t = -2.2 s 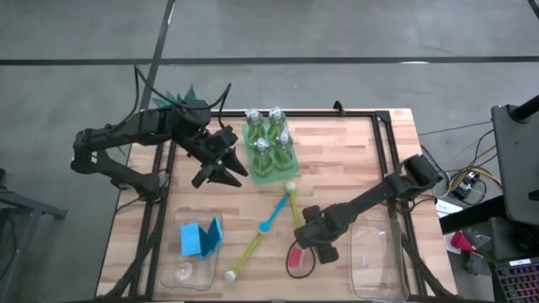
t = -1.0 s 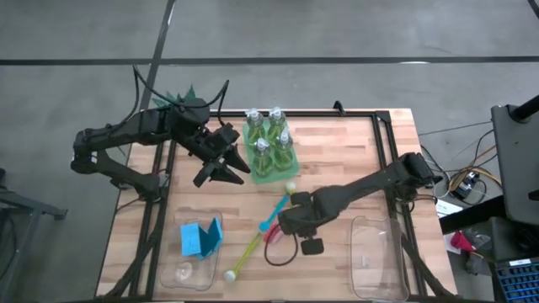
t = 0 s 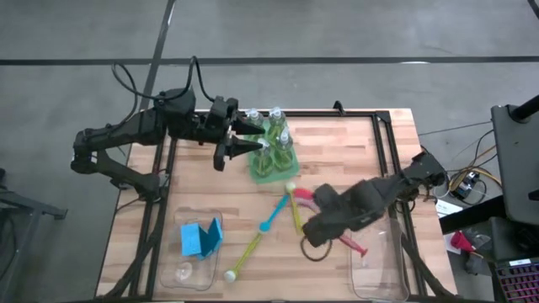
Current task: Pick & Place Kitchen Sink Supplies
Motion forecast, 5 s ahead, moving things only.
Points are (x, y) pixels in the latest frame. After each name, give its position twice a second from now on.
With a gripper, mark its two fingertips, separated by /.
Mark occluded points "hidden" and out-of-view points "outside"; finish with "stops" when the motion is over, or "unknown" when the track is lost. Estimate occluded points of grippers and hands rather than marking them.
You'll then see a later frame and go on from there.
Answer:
pink dish brush: (328, 220) (356, 242) (381, 257) (382, 250) (377, 253) (370, 256) stops
robot's left gripper: (265, 132)/(263, 144) (265, 131)/(263, 145) (265, 132)/(263, 145) (265, 130)/(264, 143) (265, 128)/(264, 141) (265, 128)/(264, 141) (265, 130)/(264, 143) (263, 143)/(260, 154) (255, 142)/(251, 153) (250, 140)/(246, 152) (250, 140)/(246, 152)
robot's right gripper: (322, 223)/(324, 221) (350, 250)/(352, 249) (374, 256)/(377, 256) (376, 245)/(379, 244) (371, 250)/(375, 249) (367, 255)/(374, 253) (347, 246)/(353, 244) (305, 216)/(311, 214) (288, 200)/(300, 196) (287, 208)/(298, 204) (291, 213)/(298, 209)

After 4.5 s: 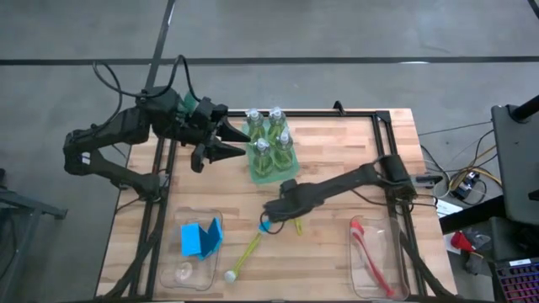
green dish brush: (294, 206) (295, 209) (297, 214) (320, 220) (352, 230) (364, 248) (372, 253) stops
robot's left gripper: (250, 140)/(246, 152) (250, 140)/(246, 152) (250, 140)/(246, 152) (251, 141)/(248, 152) (254, 140)/(250, 152) (254, 139)/(251, 151) (254, 139)/(251, 151) (247, 153)/(245, 165) (250, 193)/(252, 202) (265, 202)/(271, 210) (268, 212)/(276, 220)
robot's right gripper: (287, 208)/(298, 204) (291, 213)/(298, 209) (296, 219)/(297, 218) (308, 223)/(310, 222) (356, 240)/(359, 239) (372, 258)/(375, 257) (374, 263)/(381, 262) (342, 242)/(351, 239) (323, 205)/(328, 201) (335, 174)/(338, 171) (348, 163)/(350, 161)

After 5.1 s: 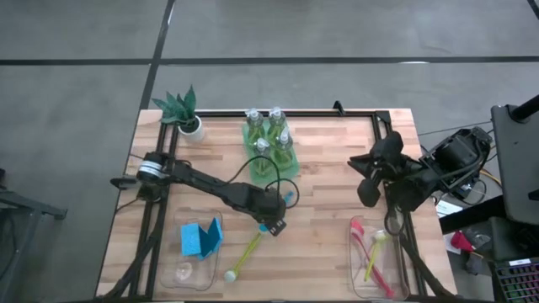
blue dish brush: (275, 214) (274, 212) (274, 211) (287, 217) (314, 227) (311, 239) (314, 240) (321, 236) (338, 237) (369, 251) (376, 254)
robot's left gripper: (268, 212)/(275, 220) (265, 214)/(270, 220) (267, 217)/(268, 218) (282, 221)/(283, 223) (306, 233)/(307, 235) (304, 243)/(306, 245) (305, 246)/(307, 247) (312, 235)/(314, 237) (316, 201)/(316, 207) (314, 182)/(313, 189) (295, 194)/(297, 202)
robot's right gripper: (348, 163)/(350, 160) (348, 161)/(350, 158) (349, 160)/(350, 157) (349, 166)/(350, 163) (351, 199)/(352, 196) (336, 235)/(334, 223) (330, 234)/(329, 224) (335, 236)/(335, 235) (349, 245)/(349, 244) (376, 271)/(377, 271) (384, 271)/(388, 269)

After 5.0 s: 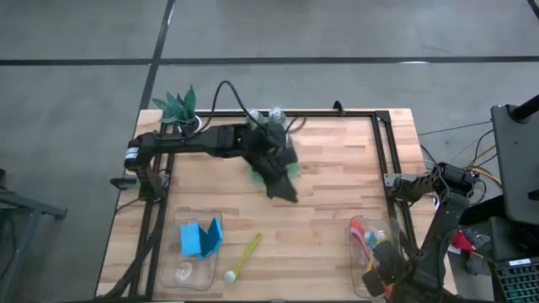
green dish brush: (243, 259) (243, 259) (243, 259) (243, 259) (256, 254) (289, 237) (330, 212) (332, 204) (334, 198) (350, 220) (373, 245)
robot's left gripper: (295, 194)/(297, 202) (256, 226)/(263, 235) (245, 247)/(252, 256) (244, 247)/(250, 256) (256, 247)/(256, 248) (298, 233)/(299, 233) (335, 200)/(336, 200) (335, 198)/(335, 198) (334, 185)/(334, 186) (327, 189)/(325, 194) (321, 195)/(317, 200)
robot's right gripper: (384, 271)/(388, 269) (376, 259)/(384, 251) (376, 248)/(383, 240) (376, 247)/(383, 239) (371, 244)/(377, 236) (354, 230)/(358, 222) (354, 202)/(356, 197) (342, 173)/(346, 170) (339, 169)/(339, 169) (344, 200)/(344, 200) (368, 226)/(369, 226)

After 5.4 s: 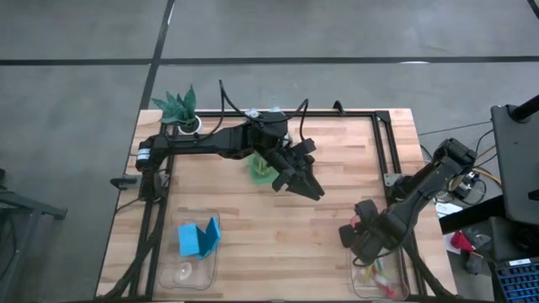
robot's left gripper: (322, 194)/(318, 199) (319, 195)/(316, 199) (299, 191)/(299, 191) (253, 178)/(253, 179) (230, 181)/(230, 181) (227, 180)/(227, 180) (224, 183)/(224, 183) (216, 177)/(216, 177) stops
robot's right gripper: (362, 233)/(363, 232) (357, 239)/(366, 236) (328, 213)/(328, 213) (335, 203)/(335, 203) (345, 194)/(345, 194) (353, 191)/(353, 191) (347, 194)/(347, 194) (349, 190)/(349, 190) (346, 186)/(346, 186) stops

